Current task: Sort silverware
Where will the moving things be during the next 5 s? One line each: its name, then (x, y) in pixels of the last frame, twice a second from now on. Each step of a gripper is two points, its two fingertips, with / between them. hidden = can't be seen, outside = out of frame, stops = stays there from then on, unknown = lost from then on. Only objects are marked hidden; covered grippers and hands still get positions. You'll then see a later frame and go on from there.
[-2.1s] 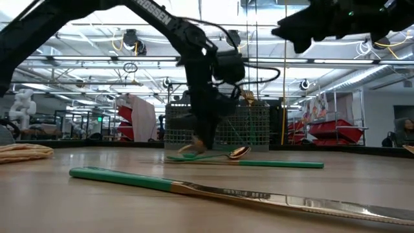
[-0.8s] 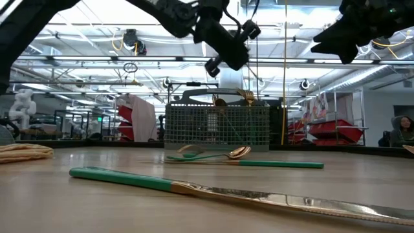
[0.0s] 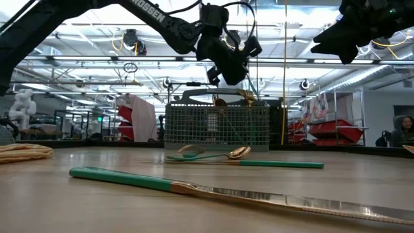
green-handled gold fork: (246, 76) (248, 84) (249, 105) (251, 114) (252, 117) stops
robot's left gripper: (247, 69)/(247, 69) (248, 75)/(248, 75) (248, 89)/(248, 89) (250, 89)/(246, 91) (250, 85)/(245, 88) (250, 88)/(245, 90) (251, 53)/(246, 57) (206, 4)/(207, 7) (155, 47)/(148, 45) (108, 96)/(94, 95) outside
robot's right gripper: (311, 42)/(309, 50) (311, 42)/(309, 50) (311, 42)/(309, 50) (314, 40)/(310, 48) (314, 41)/(310, 49) (314, 41)/(310, 50) (315, 43)/(311, 51) (314, 45)/(310, 53) (310, 58)/(305, 68) (293, 57)/(286, 71) (230, 66)/(229, 79)

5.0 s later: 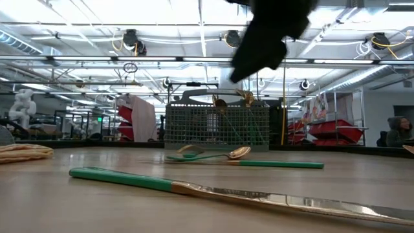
green-handled gold knife: (242, 195) (242, 195) (242, 195) (240, 193) (239, 188) (237, 184) (220, 178) (192, 171) (170, 140) (157, 74) (187, 75)
robot's right gripper: (230, 66)/(229, 79) (149, 105)/(166, 115) (151, 158)/(175, 157) (169, 176)/(190, 171) (200, 232)/(210, 214) (194, 216)/(199, 209) (199, 222)/(199, 221) (151, 173)/(151, 173) (137, 147)/(137, 147) (134, 58)/(134, 58) (177, 65)/(177, 65)

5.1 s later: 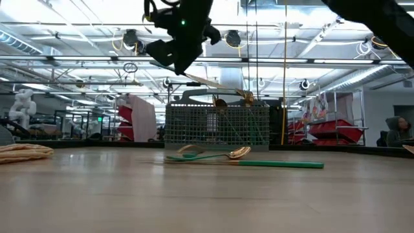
green-handled gold knife: (195, 78) (179, 73) (179, 56) (174, 64) (184, 67) (195, 71) (200, 75) (189, 56) (184, 63) (181, 71) (180, 77)
robot's right gripper: (180, 70)/(180, 70) (171, 64)/(171, 64) (176, 50)/(176, 50) (169, 56)/(169, 56) (203, 38)/(203, 38) (202, 56)/(202, 56) (200, 66)/(200, 66) (190, 43)/(190, 43) (185, 57)/(185, 57) (182, 64)/(182, 64) (180, 64)/(181, 66)

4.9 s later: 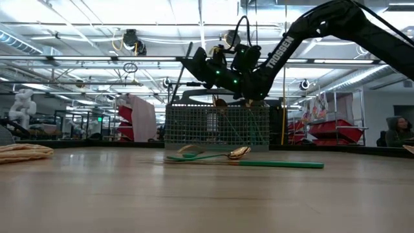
green-handled gold knife: (180, 76) (182, 87) (182, 107) stops
green-handled gold spoon: (209, 155) (209, 155) (209, 155) (209, 155) (209, 155) (209, 155) (209, 155) (211, 155) (217, 155) (245, 69) (243, 66)
robot's right gripper: (180, 65)/(181, 66) (176, 73)/(177, 74) (175, 73)/(176, 74) (185, 48)/(188, 51) (229, 64)/(228, 66) (229, 121)/(222, 121) (218, 131)/(212, 130) (221, 164)/(214, 161) (224, 157)/(224, 157) (247, 71)/(247, 71) (247, 66)/(247, 66)

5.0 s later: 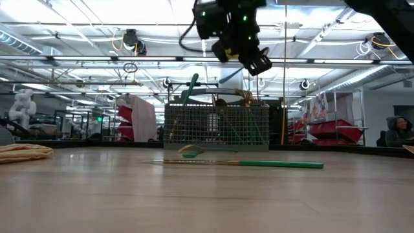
green-handled gold spoon: (243, 66) (237, 74) (239, 90) (239, 111) (239, 122) stops
robot's left gripper: outside outside outside outside outside outside outside outside (91, 3)/(88, 0) (133, 35)/(133, 33) (170, 93)/(171, 94)
robot's right gripper: (247, 66)/(247, 66) (241, 71)/(241, 71) (243, 89)/(243, 89) (247, 98)/(244, 96) (236, 72)/(232, 66) (216, 86)/(213, 85) (195, 117)/(193, 115) (216, 126)/(214, 125) (215, 132)/(211, 132) (234, 54)/(229, 57) outside

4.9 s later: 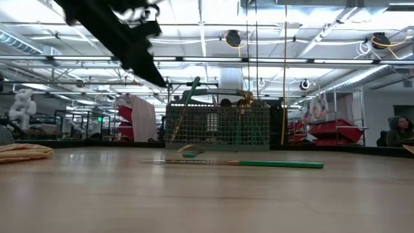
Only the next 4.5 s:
green-handled gold fork: (207, 150) (207, 150) (207, 150) (208, 149) (205, 143) (196, 129) (193, 107) (200, 71) (206, 50) (213, 41)
robot's left gripper: (162, 85)/(164, 85) (181, 110)/(183, 111) (185, 133)/(189, 134) (188, 147)/(192, 147) (190, 153)/(192, 153) (196, 129)/(196, 129) (155, 109)/(155, 109) (170, 61)/(170, 61) (168, 52)/(168, 52) (176, 43)/(176, 43)
robot's right gripper: outside outside outside outside outside outside (275, 21)/(265, 24) outside/(222, 1) (210, 32)/(203, 31) (197, 34)/(193, 33)

